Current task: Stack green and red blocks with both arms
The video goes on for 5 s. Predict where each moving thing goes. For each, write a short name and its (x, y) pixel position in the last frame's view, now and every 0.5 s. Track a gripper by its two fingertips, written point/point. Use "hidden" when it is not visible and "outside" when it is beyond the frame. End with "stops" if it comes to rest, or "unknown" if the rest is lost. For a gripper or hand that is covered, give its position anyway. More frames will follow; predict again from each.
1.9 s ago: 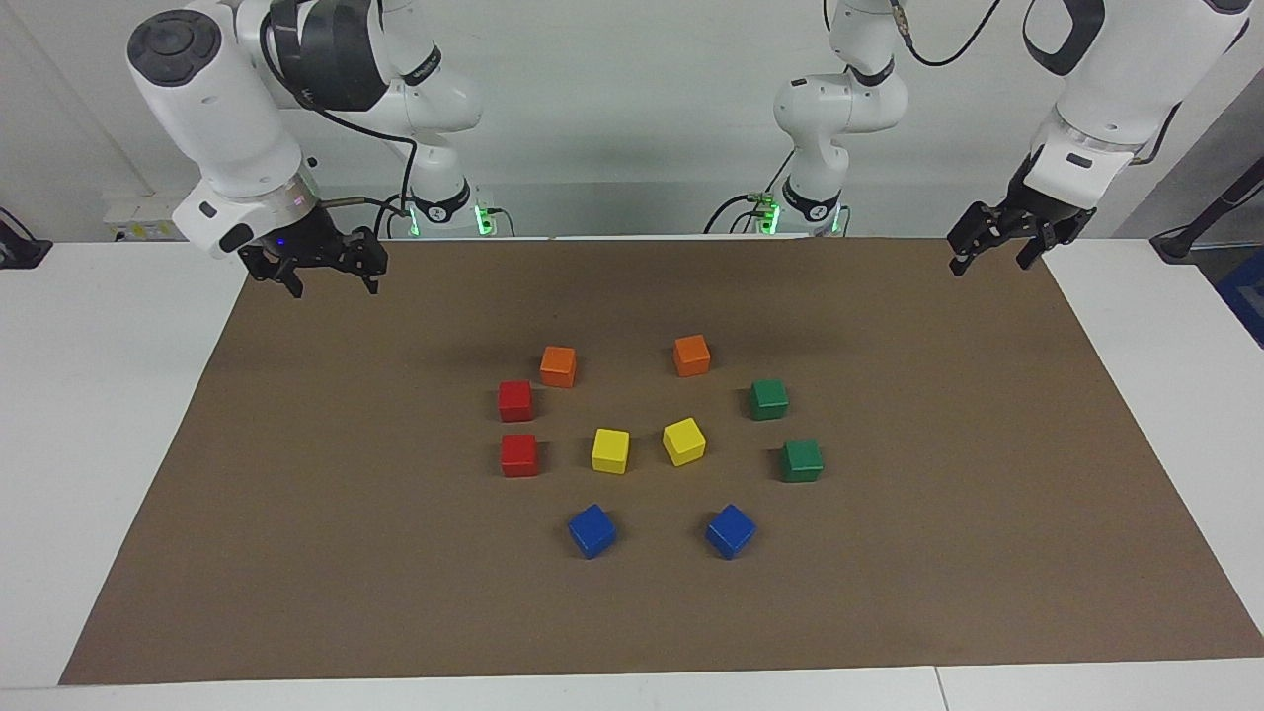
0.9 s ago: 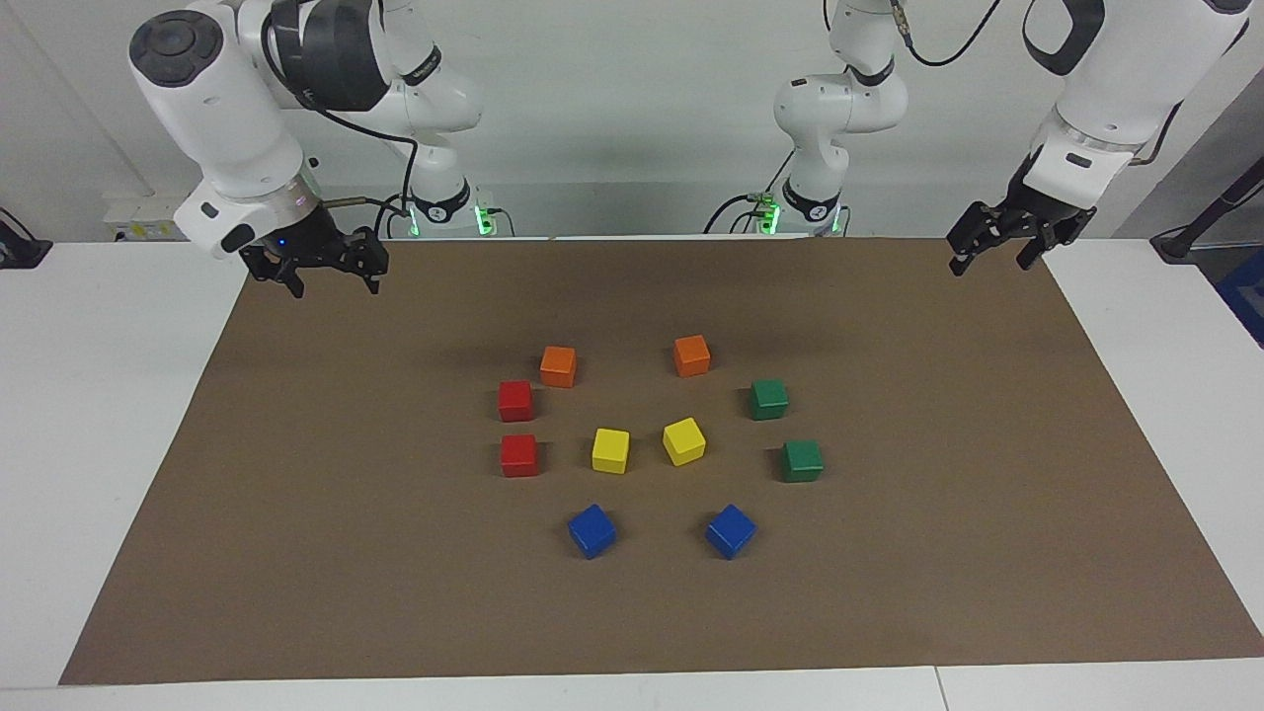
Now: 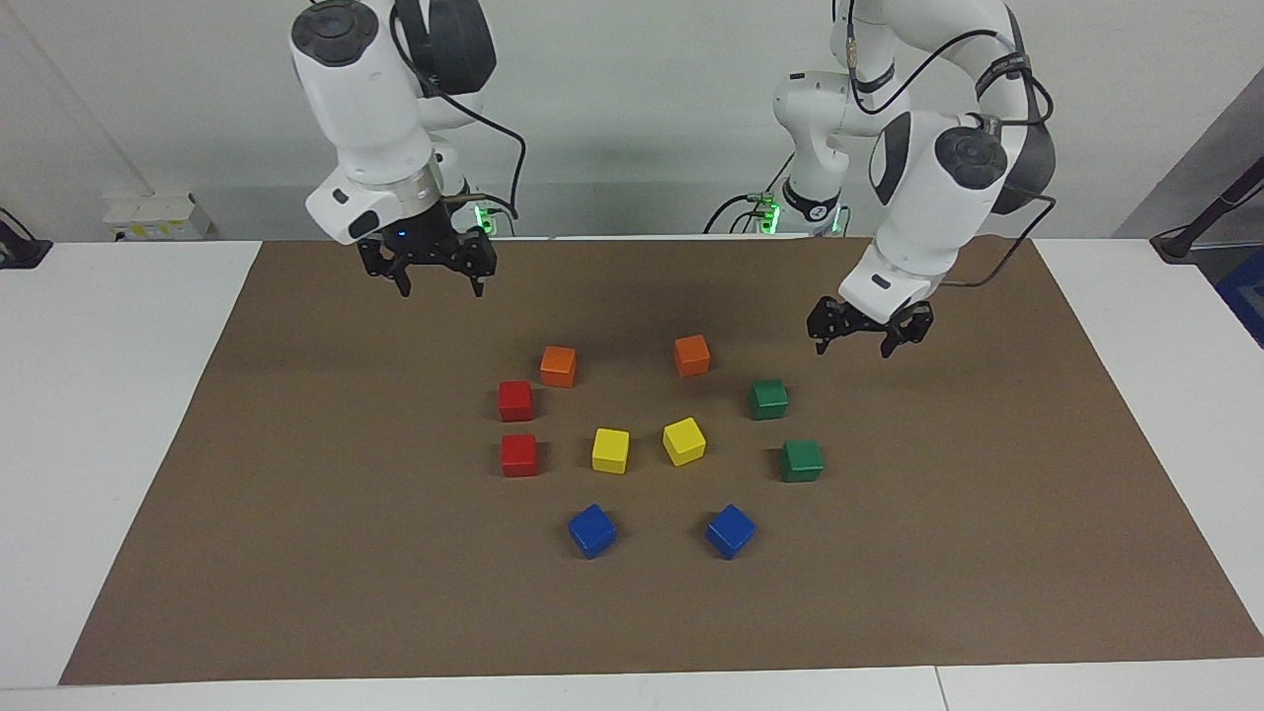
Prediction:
red block: (515, 401) (515, 401) (515, 401) (515, 401) (515, 401) (515, 401) (515, 401) (515, 403) (482, 405) (379, 428) (356, 434)
green block: (768, 399) (768, 399) (768, 399) (768, 399) (768, 399) (768, 399) (773, 398) (857, 373) (984, 350) (981, 358) (970, 370)
robot's left gripper: (823, 351)/(882, 353) (780, 377)/(835, 380) (762, 385)/(816, 388) (748, 393)/(800, 396) (743, 400)/(794, 403) (747, 404)/(786, 406) (753, 404)/(783, 406) (864, 369)/(896, 366) (976, 345)/(1007, 345) (961, 362)/(991, 363) (952, 376)/(981, 377)
robot's right gripper: (412, 292)/(479, 292) (476, 335)/(538, 339) (478, 366)/(535, 367) (464, 374)/(521, 372) (470, 383)/(525, 381) (477, 393)/(531, 391) (478, 394)/(531, 392) (483, 402)/(533, 400) (483, 402)/(514, 400) (352, 431)/(385, 426) (343, 433)/(375, 429)

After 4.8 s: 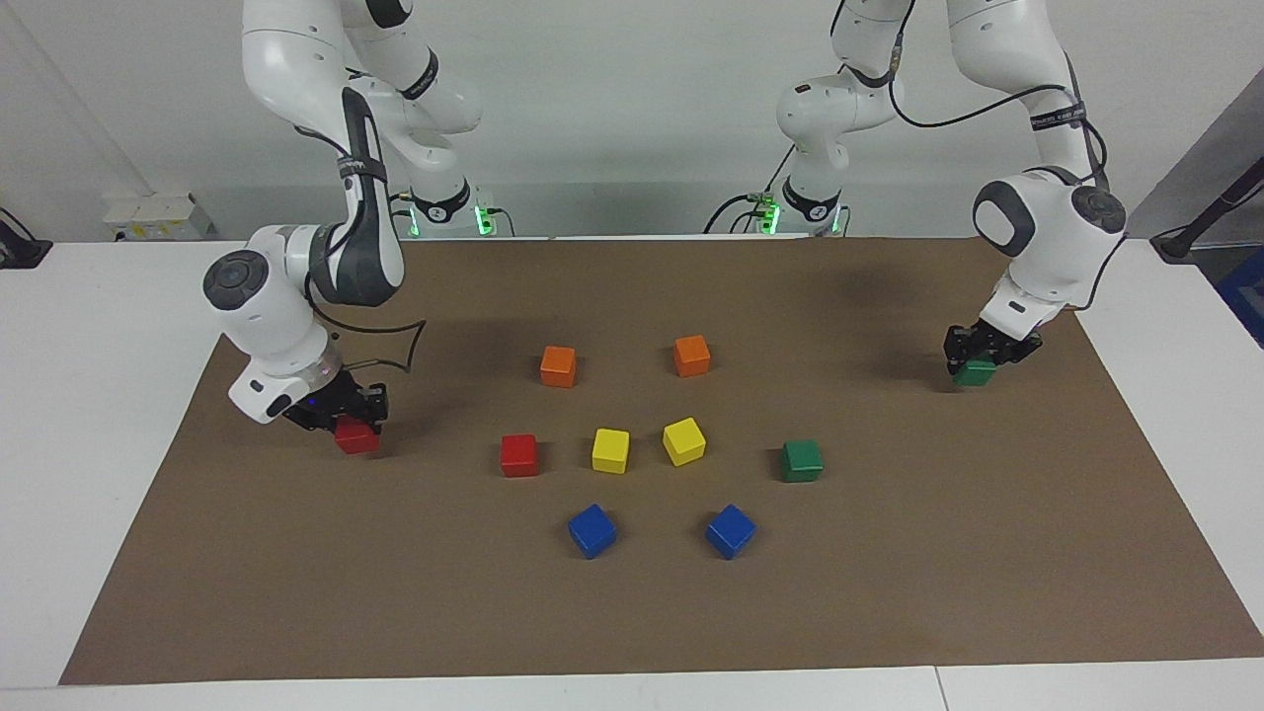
robot's left gripper: (955, 372)/(984, 373) (946, 381)/(975, 381) (945, 382)/(974, 382) (951, 378)/(1001, 380) (945, 377)/(1007, 384) (836, 418)/(896, 426) (794, 453)/(852, 460) (783, 460)/(839, 467) (774, 462)/(828, 469) (782, 466)/(821, 471) (791, 466)/(823, 469)
robot's right gripper: (342, 434)/(375, 430) (343, 435)/(375, 430) (342, 440)/(374, 436) (343, 443)/(375, 439) (336, 443)/(381, 437) (320, 429)/(379, 420) (402, 423)/(465, 418) (467, 446)/(526, 447) (474, 458)/(532, 463) (487, 461)/(543, 463) (484, 463)/(539, 461)

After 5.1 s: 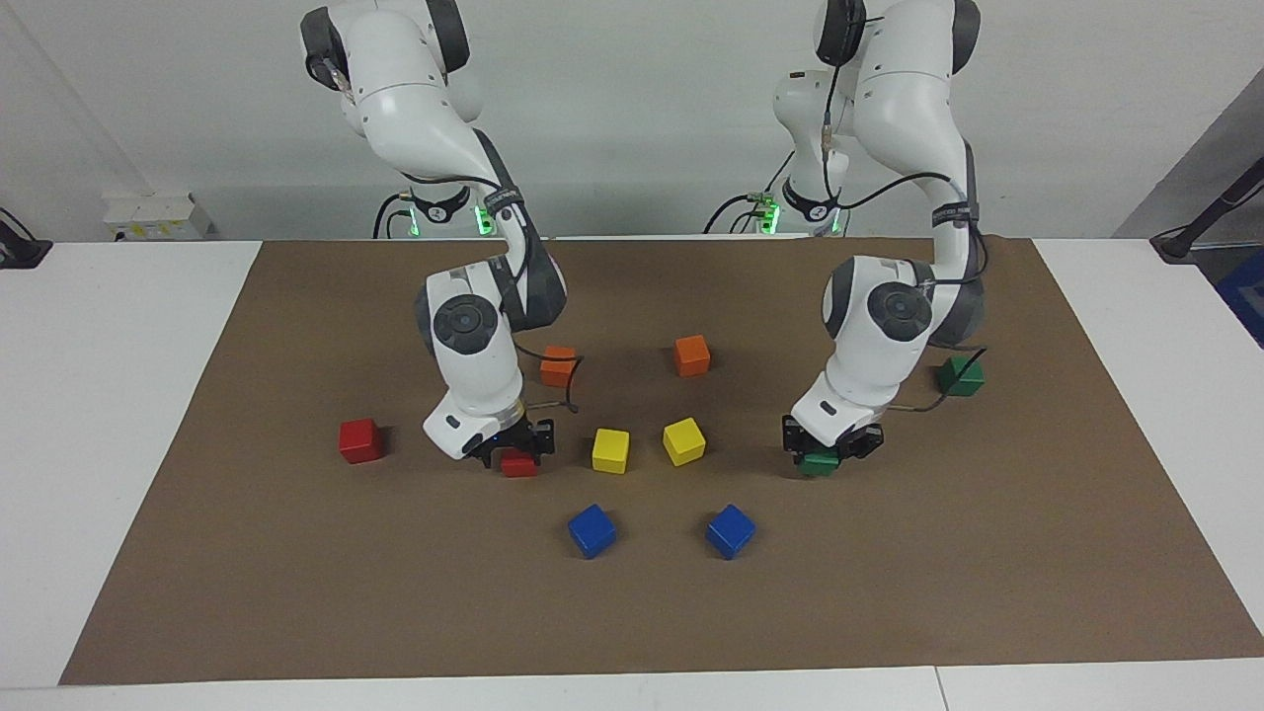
red block: (517, 456) (500, 454) (348, 413) (331, 419) (338, 424) (344, 427) stops
green block: (818, 456) (906, 406) (1002, 370) (1001, 362) (989, 360) (982, 359) stops
robot's left gripper: (802, 461)/(834, 464) (922, 391)/(958, 391) (993, 368)/(1027, 370) (979, 365)/(1011, 367) (968, 363)/(999, 365) (961, 366)/(991, 367) (960, 367)/(989, 369) (962, 370)/(992, 372) (955, 366)/(1002, 372) (968, 358)/(1023, 365) (1015, 332)/(1076, 337)
robot's right gripper: (488, 464)/(533, 463) (459, 451)/(494, 449) (316, 411)/(353, 404) (317, 427)/(354, 422) (325, 433)/(360, 428) (328, 435)/(363, 430) (331, 435)/(366, 430) (331, 435)/(366, 430) (330, 438)/(365, 433) (320, 438)/(372, 430) (315, 436)/(375, 428)

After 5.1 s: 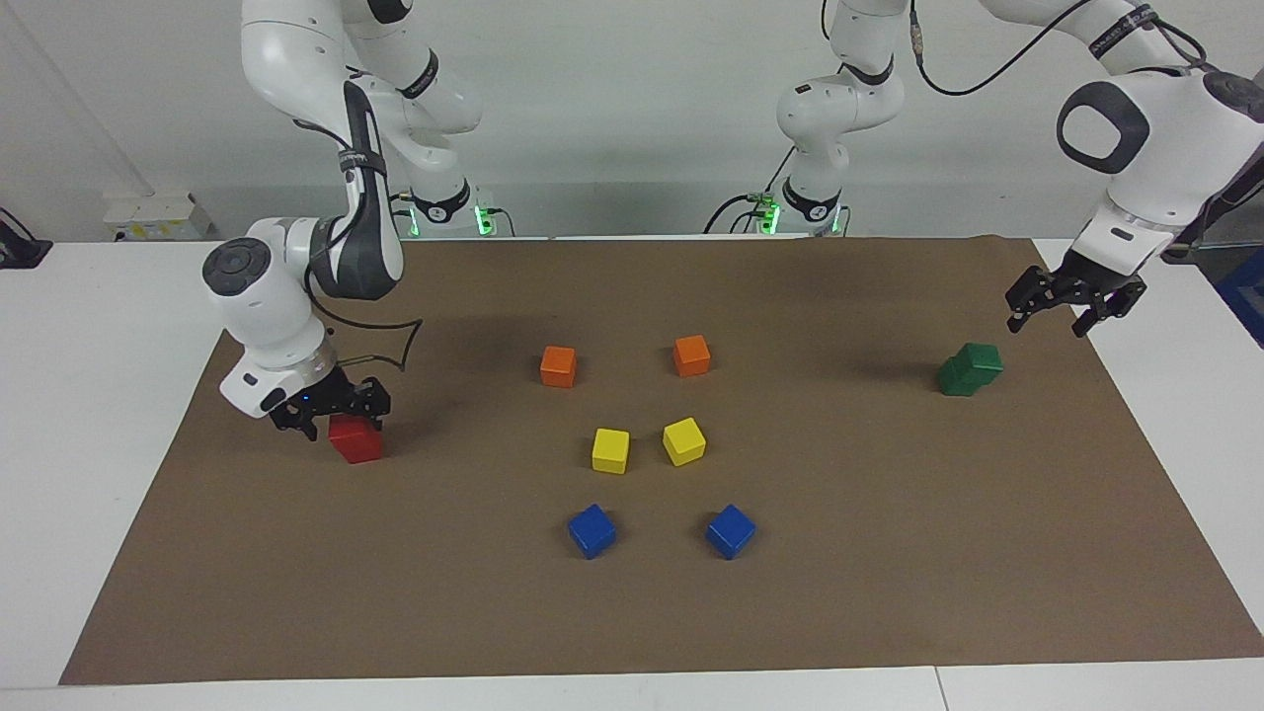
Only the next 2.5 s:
robot's left gripper: (1017, 330)/(1078, 334) (1007, 302)/(1069, 300) (999, 276)/(1060, 274) (995, 257)/(1057, 256) (981, 257)/(1043, 254) (982, 257)/(1043, 253)
robot's right gripper: (315, 436)/(375, 427) (302, 393)/(366, 384) (297, 305)/(363, 296) (295, 276)/(363, 268) (291, 294)/(360, 286) (291, 292)/(360, 284)

